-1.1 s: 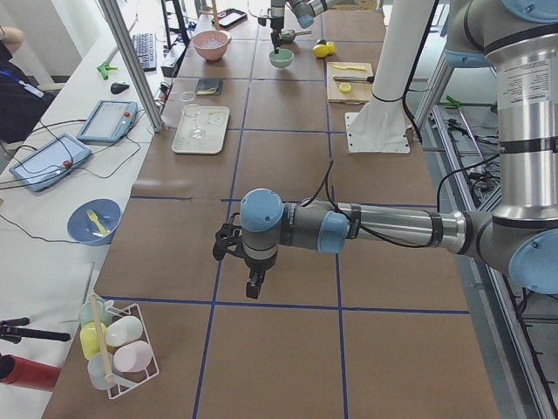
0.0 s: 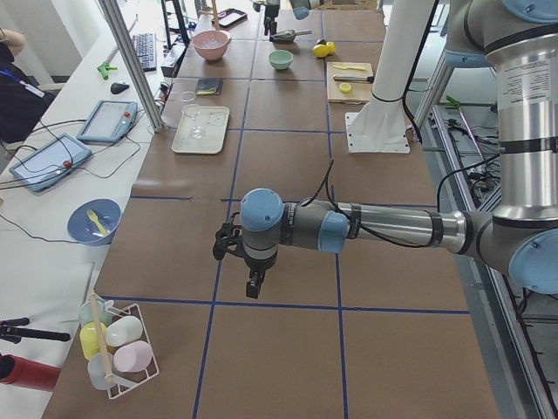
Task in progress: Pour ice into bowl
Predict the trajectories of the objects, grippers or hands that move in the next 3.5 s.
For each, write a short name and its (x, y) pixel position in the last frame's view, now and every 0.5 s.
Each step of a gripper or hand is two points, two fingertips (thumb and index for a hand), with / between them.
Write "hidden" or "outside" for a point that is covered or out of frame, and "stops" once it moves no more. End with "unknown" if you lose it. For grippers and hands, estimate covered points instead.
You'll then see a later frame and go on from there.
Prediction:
hand on the right: outside outside outside outside outside (9, 34)/(13, 38) (61, 53)/(65, 55) (103, 69)/(107, 69)
robot's right gripper: (271, 35)/(266, 29) (270, 16)/(267, 9) (272, 7)/outside (276, 4)/outside (286, 7)/outside (292, 8)/(291, 2) stops

